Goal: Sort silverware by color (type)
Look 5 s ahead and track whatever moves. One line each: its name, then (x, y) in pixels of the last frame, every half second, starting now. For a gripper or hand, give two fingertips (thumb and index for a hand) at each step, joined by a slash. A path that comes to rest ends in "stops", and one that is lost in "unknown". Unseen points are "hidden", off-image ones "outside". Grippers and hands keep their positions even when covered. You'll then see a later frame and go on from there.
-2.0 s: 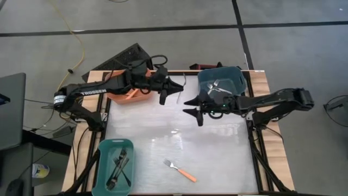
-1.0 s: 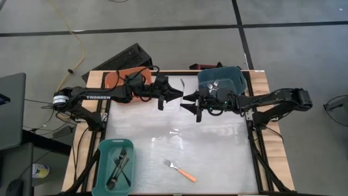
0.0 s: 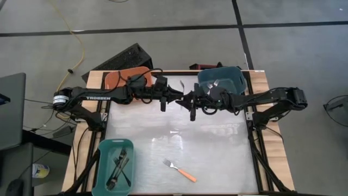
white-handled fork: (182, 95) (197, 91) (211, 88) stops
orange-handled fork: (180, 170) (180, 170) (180, 170) (180, 170) (180, 170) (180, 170) (180, 170) (180, 170) (180, 161) (181, 140) (183, 118)
robot's left gripper: (183, 94)/(183, 94) (181, 94)/(182, 97) (163, 85)/(166, 89) (162, 90)/(165, 95) (160, 94)/(162, 100) (150, 95)/(151, 102) (149, 102)/(149, 110) (149, 104)/(149, 112) (148, 105)/(148, 112) (148, 105)/(148, 112) (156, 106)/(155, 112)
robot's right gripper: (176, 101)/(176, 98) (183, 98)/(183, 96) (210, 86)/(211, 84) (217, 87)/(219, 84) (216, 90)/(222, 84) (191, 116)/(194, 109) (182, 163)/(186, 154) (183, 181)/(187, 172) (187, 176)/(190, 170) (193, 163)/(194, 161) (196, 135)/(197, 133)

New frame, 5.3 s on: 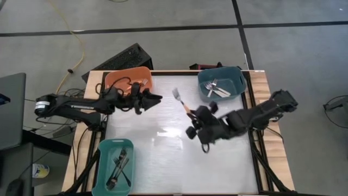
orange-handled fork: (184, 105) (170, 93) (166, 90) (166, 90) hidden (129, 82) stops
robot's left gripper: (162, 98)/(160, 101) (170, 93)/(170, 97) (168, 87)/(169, 89) (167, 86)/(168, 86) (158, 79)/(158, 79) (135, 83)/(135, 83) (133, 83)/(134, 84) (135, 77)/(139, 81) (140, 96)/(140, 102) (134, 97)/(134, 102) (136, 106)/(134, 111)
robot's right gripper: (190, 113)/(191, 111) (176, 100)/(177, 98) (173, 97)/(174, 95) (172, 97)/(173, 94) (181, 105)/(184, 94) (195, 102)/(200, 91) (214, 102)/(219, 90) (216, 117)/(217, 107) (213, 116)/(213, 114) (224, 105)/(224, 105) (221, 108)/(221, 108)

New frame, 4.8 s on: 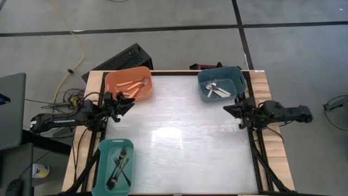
robot's left gripper: (135, 99)/(134, 104) (137, 109)/(135, 114) (140, 110)/(140, 114) (140, 115)/(140, 119) stops

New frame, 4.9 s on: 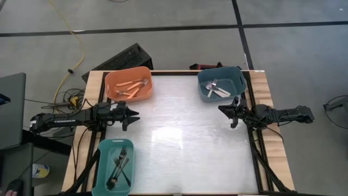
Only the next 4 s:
human hand: (5, 195)/(11, 191) (9, 189)/(19, 190) stops

